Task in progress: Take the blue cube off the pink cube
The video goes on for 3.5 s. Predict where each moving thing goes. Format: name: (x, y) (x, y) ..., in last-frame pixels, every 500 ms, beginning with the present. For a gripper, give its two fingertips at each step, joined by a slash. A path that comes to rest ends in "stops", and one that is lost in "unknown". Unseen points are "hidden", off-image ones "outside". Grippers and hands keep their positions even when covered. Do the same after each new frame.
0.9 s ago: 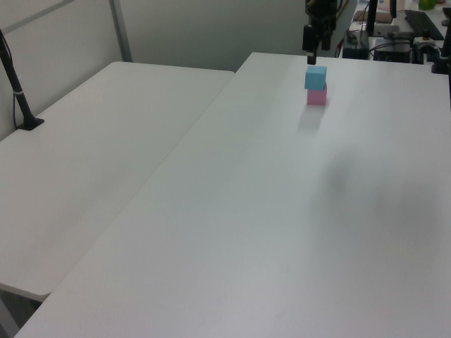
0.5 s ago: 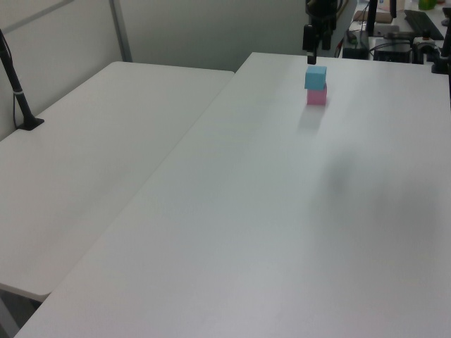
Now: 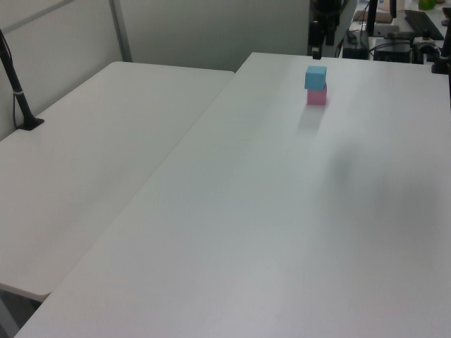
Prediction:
blue cube: (316, 77) (316, 77) (316, 77) (316, 76) (303, 76) (284, 100) (274, 128) (276, 129)
gripper: (329, 46)/(317, 59) (331, 48)/(324, 61) (328, 57)/(323, 71) (326, 71)/(320, 84) (316, 71)/(312, 79) (287, 103)/(283, 111) (284, 112)/(276, 127) (304, 71)/(296, 85)

